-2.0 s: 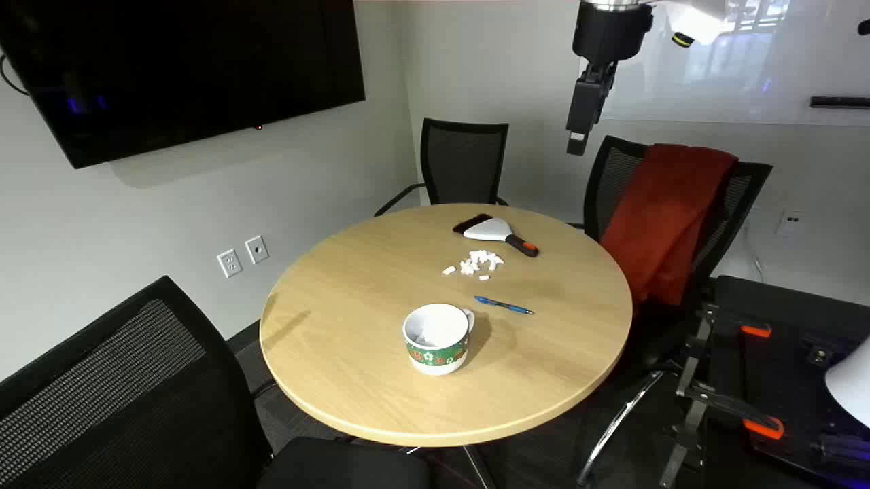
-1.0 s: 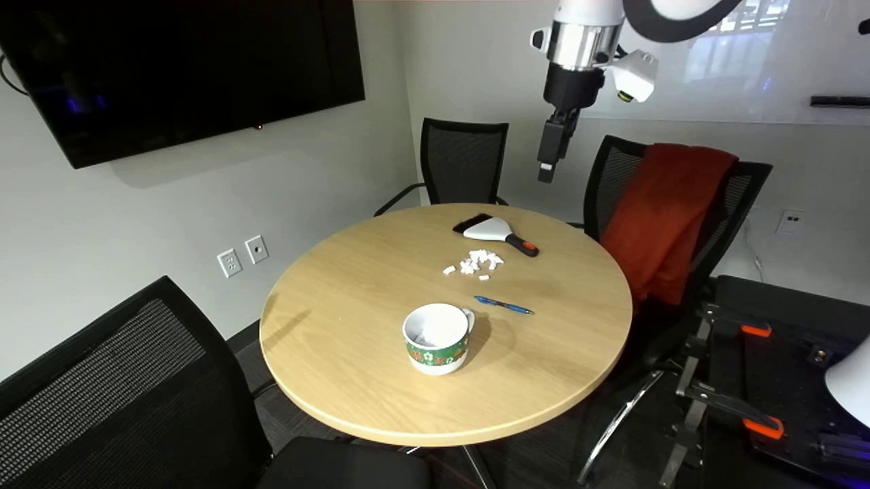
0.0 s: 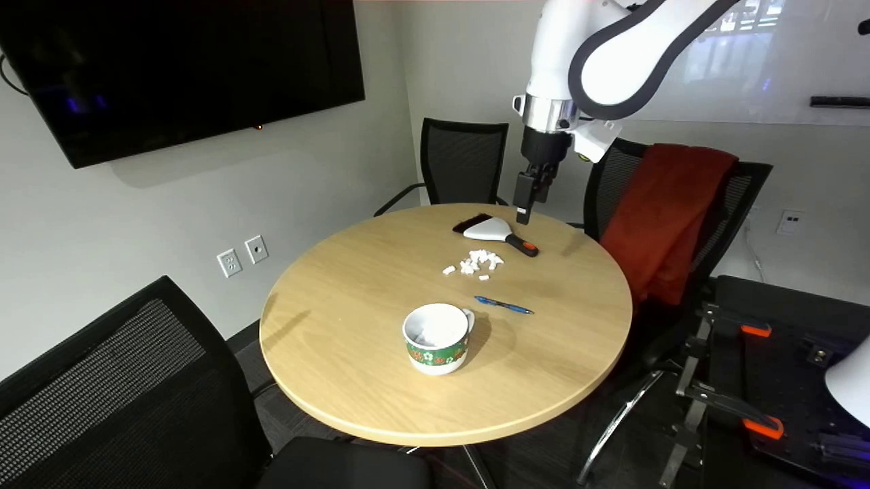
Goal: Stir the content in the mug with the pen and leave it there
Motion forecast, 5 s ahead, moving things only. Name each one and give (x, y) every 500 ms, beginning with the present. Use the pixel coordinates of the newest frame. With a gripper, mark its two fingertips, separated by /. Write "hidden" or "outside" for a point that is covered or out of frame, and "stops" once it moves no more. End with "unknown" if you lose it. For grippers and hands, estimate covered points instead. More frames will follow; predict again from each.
blue pen: (503, 304) (503, 304) (503, 304) (503, 304) (503, 304) (503, 304) (500, 299) (488, 257) (477, 243) (467, 236) (459, 233)
gripper: (538, 202)/(522, 222) (521, 240)/(507, 259) (504, 269)/(491, 291) (493, 280)/(479, 303) (490, 288)/(479, 306) (485, 297)/(482, 302) (479, 292)/(477, 297) (465, 249)/(464, 254) (468, 242)/(467, 246) (449, 240)/(450, 245) (438, 228)/(442, 232)

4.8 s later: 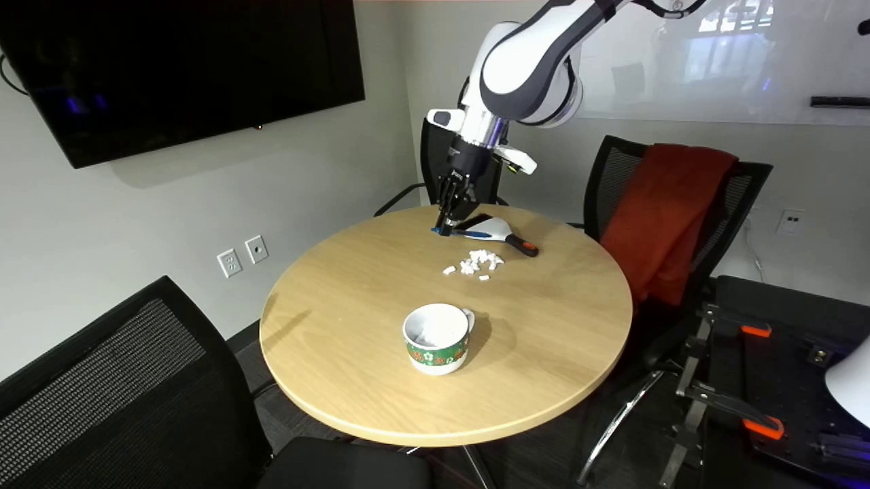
blue pen: (461, 232) (456, 235) (442, 246) (437, 247) (428, 265) (438, 278) (439, 290) (445, 306) (447, 315) (441, 314) (435, 313)
gripper: (440, 231)/(443, 234) (436, 230)/(441, 233) (425, 243)/(430, 246) (420, 241)/(426, 244) (415, 257)/(422, 261) (429, 266)/(438, 269) (430, 281)/(438, 284) (435, 297)/(444, 299) (439, 308)/(447, 310) (436, 308)/(444, 310) (428, 302)/(436, 305)

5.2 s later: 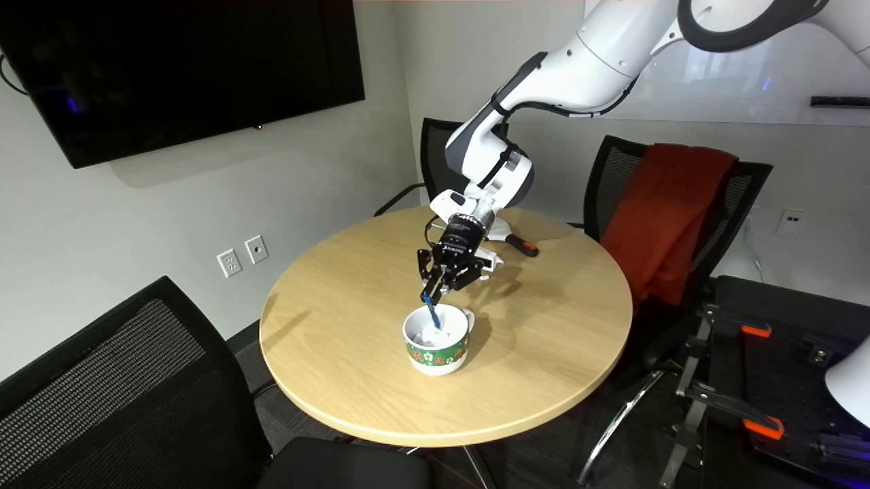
blue pen: (432, 312) (423, 320) (421, 326) (424, 330) (428, 330) (431, 328) (434, 326) (434, 326) (430, 327) (427, 331) (428, 338)
gripper: (424, 302)/(432, 305) (414, 307)/(422, 310) (411, 314)/(420, 317) (415, 320)/(424, 322) (419, 321)/(427, 322) (427, 320)/(436, 321) (428, 315)/(436, 317) (424, 317)/(432, 320) (420, 317)/(428, 320) (414, 313)/(438, 320) (411, 293)/(458, 306)

